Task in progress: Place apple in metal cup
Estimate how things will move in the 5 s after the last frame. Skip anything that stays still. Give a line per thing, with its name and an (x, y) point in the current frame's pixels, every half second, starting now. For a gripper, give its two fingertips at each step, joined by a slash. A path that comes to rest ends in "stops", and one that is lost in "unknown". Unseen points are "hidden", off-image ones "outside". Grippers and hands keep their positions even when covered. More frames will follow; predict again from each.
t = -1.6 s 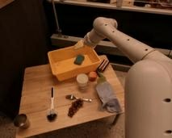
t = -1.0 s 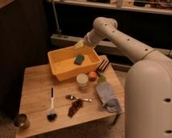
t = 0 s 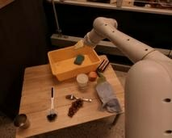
robot's right gripper: (74, 50)/(89, 49) (74, 50)/(89, 49) (74, 50)/(89, 49) (80, 52)/(95, 51) (85, 56)/(100, 56) (86, 64)/(101, 64) (87, 66)/(102, 67) (87, 69)/(101, 69) (87, 69)/(101, 69) (83, 71)/(97, 70) (85, 74)/(97, 74)

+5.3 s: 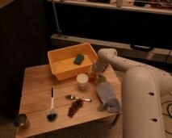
red apple: (92, 76) (89, 73) (84, 68) (73, 63) (56, 67) (47, 74) (46, 92) (44, 98) (41, 93) (37, 89) (33, 91)
robot's right gripper: (87, 74)/(95, 74) (85, 71)/(86, 71) (84, 67)/(85, 67) (75, 60)/(76, 60) (56, 63)/(57, 62) (48, 72)/(48, 71) (48, 88)/(48, 87) (45, 93)/(45, 92) (45, 93)/(45, 92) (41, 87)/(42, 86) (28, 85)/(28, 84)

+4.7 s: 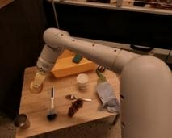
red apple: (36, 87) (31, 94) (25, 101) (20, 107) (19, 111) (17, 114) (16, 117) stops
robot's right gripper: (36, 84)/(36, 83) (22, 90)/(23, 89) (20, 98)/(20, 97) (19, 104)/(19, 102) (15, 111)/(15, 110) (16, 112)/(16, 111) (15, 113)/(15, 112) (15, 114)/(15, 112) (14, 117)/(14, 111) (16, 123)/(13, 108) (22, 122)/(17, 105)

